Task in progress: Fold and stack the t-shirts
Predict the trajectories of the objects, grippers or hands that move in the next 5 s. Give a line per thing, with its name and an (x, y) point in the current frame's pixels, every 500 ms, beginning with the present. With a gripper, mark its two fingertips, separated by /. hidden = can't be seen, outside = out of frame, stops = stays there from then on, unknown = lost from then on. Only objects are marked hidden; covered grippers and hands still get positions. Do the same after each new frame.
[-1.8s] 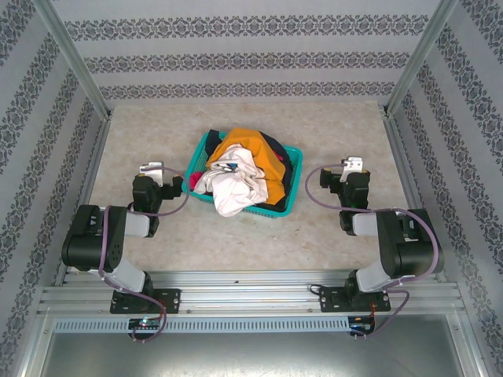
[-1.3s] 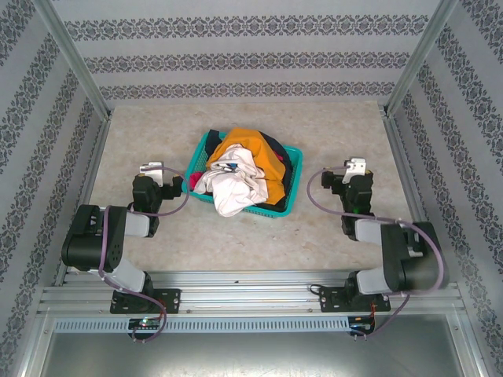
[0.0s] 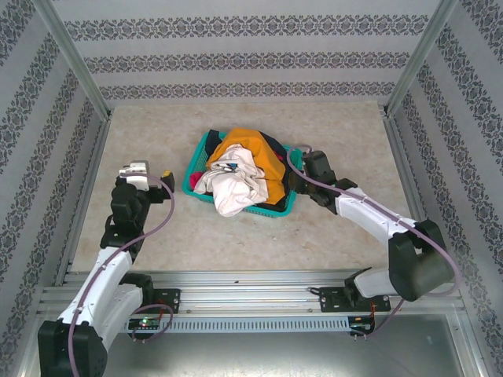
teal laundry basket: (242, 174) (244, 172) (251, 168) (304, 144) (337, 141) (359, 136) (368, 131) (376, 126) stops
white t-shirt with daisy print: (233, 180) (237, 178) (241, 175) (294, 140) (324, 137) (343, 130) (350, 123) (356, 117) stops
orange t-shirt: (251, 162) (252, 160) (258, 157) (324, 134) (354, 135) (372, 132) (380, 126) (386, 122) stops
robot's left gripper: (124, 171)/(155, 167) (148, 167)/(179, 170) (184, 162)/(212, 176) (235, 166)/(257, 188) (263, 167)/(283, 189) (267, 167)/(288, 188) (272, 169)/(293, 189) (277, 168)/(297, 187) (278, 166)/(298, 186) (280, 164)/(301, 184) (292, 162)/(311, 182)
robot's right gripper: (293, 176)/(303, 177) (293, 167)/(299, 169) (300, 166)/(302, 168) (350, 160)/(352, 163) (375, 166)/(375, 169) (386, 165)/(387, 168) (393, 158)/(393, 161) (396, 153)/(396, 156) (396, 142)/(397, 169) (378, 134)/(396, 156) (360, 111)/(382, 123)

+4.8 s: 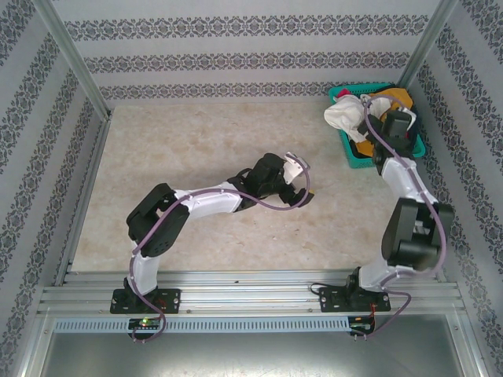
white t-shirt with daisy print: (357, 117) (356, 117) (358, 113) (346, 96) (303, 104) (260, 113) (240, 139) (239, 155) stops
robot's left gripper: (290, 162)/(309, 182) (290, 164)/(310, 184) (286, 155)/(307, 174) (274, 139)/(297, 155) (258, 122)/(283, 136) (227, 130)/(253, 137) (216, 140)/(242, 140) (206, 158)/(230, 147) (215, 163)/(237, 150) (222, 171)/(235, 163) (215, 180)/(232, 168)
robot's right gripper: (370, 118)/(393, 134) (349, 111)/(359, 116) (359, 99)/(359, 99) (366, 66)/(366, 66) (348, 28)/(348, 28) (264, 61)/(264, 61) (264, 79)/(283, 85) (302, 116)/(321, 126) (312, 128)/(330, 140) (271, 140)/(290, 146) (262, 151)/(279, 156)

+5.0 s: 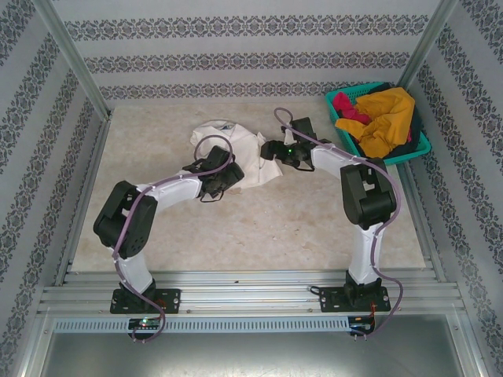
white t-shirt with daisy print: (239, 155) (239, 155) (238, 153) (246, 139) (258, 108) (254, 87) (249, 66) (240, 98) (226, 156) (226, 170) (225, 174)
robot's left gripper: (215, 180)/(232, 168) (224, 180)/(234, 173) (228, 175)/(229, 175) (190, 127)/(190, 127) (136, 71)/(136, 71) (135, 71)/(135, 71) (114, 20)/(114, 20) (102, 80)/(102, 80) (136, 199)/(136, 199) (132, 217)/(134, 215) (121, 200)/(143, 180)
robot's right gripper: (262, 151)/(278, 156) (259, 151)/(275, 155) (266, 153)/(267, 153) (300, 102)/(300, 102) (365, 50)/(365, 50) (344, 34)/(344, 34) outside (307, 55)/(307, 55) (302, 208)/(302, 208) (305, 224)/(311, 225) (284, 201)/(304, 199)

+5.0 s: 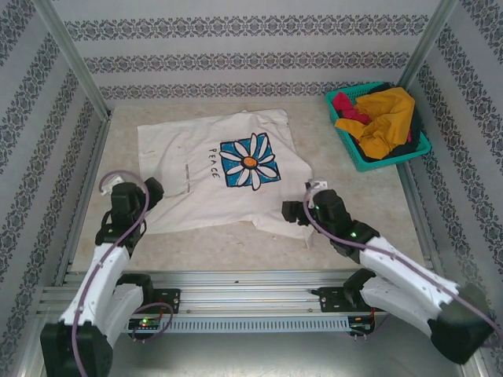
robot's left gripper: (120, 200)/(142, 181) (144, 175)/(165, 160) (144, 162)/(161, 145) (145, 155)/(163, 138) (131, 176)/(148, 157) (118, 214)/(126, 202) (122, 219)/(127, 212) (125, 214)/(125, 214) (125, 211)/(125, 211) stops
robot's right gripper: (284, 202)/(305, 200) (271, 142)/(282, 145) (273, 122)/(279, 126) (271, 114)/(279, 121) (271, 120)/(286, 126) (255, 156)/(271, 157) (258, 157)/(273, 158) (275, 166)/(290, 169) (299, 209)/(309, 215) (299, 230)/(301, 231) (294, 213)/(302, 219)

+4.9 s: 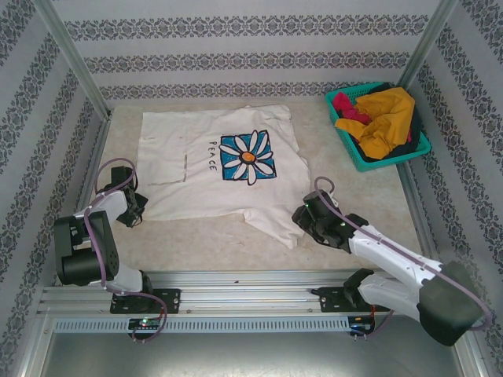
robot's left gripper: (127, 211)/(127, 211) (128, 210)/(128, 210) (128, 210)/(128, 210) (128, 210)/(128, 210) (129, 209)/(129, 209) (129, 209)/(129, 209) (125, 194)/(125, 194) (125, 192)/(125, 192) (127, 193)/(127, 193) stops
robot's right gripper: (295, 215)/(304, 222) (298, 214)/(304, 220) (299, 219)/(301, 220) (298, 212)/(299, 213) (293, 216)/(297, 219) (297, 210)/(297, 210) (299, 194)/(300, 195) (299, 209)/(311, 219) (297, 206)/(302, 216) (299, 208)/(299, 208) (301, 198)/(304, 210)

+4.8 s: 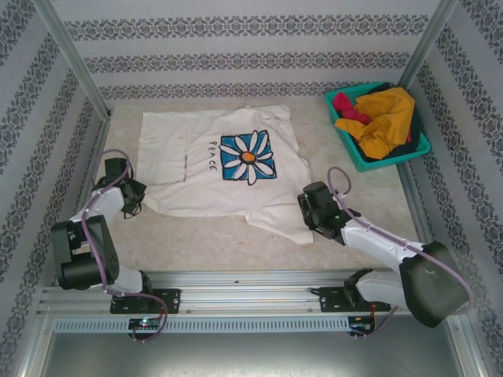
white t-shirt with daisy print: (226, 167) (226, 167) (226, 166) (226, 164) (226, 161) (226, 163) (226, 163) (226, 163) (226, 162) (224, 156) (223, 152)
robot's left gripper: (129, 196)/(129, 196) (130, 199)/(130, 199) (130, 199)/(130, 199) (128, 193)/(128, 193) (127, 181)/(127, 181) (127, 185)/(127, 185) (129, 190)/(129, 190) (128, 190)/(128, 190) (127, 189)/(127, 189) (127, 178)/(127, 178) (125, 166)/(125, 166)
robot's right gripper: (301, 198)/(304, 207) (301, 200)/(303, 213) (300, 206)/(300, 206) (304, 194)/(304, 194) (300, 184)/(303, 196) (302, 209)/(306, 220) (298, 210)/(301, 222) (304, 221)/(304, 221) (300, 214)/(300, 214) (296, 181)/(296, 181) (289, 156)/(289, 156)

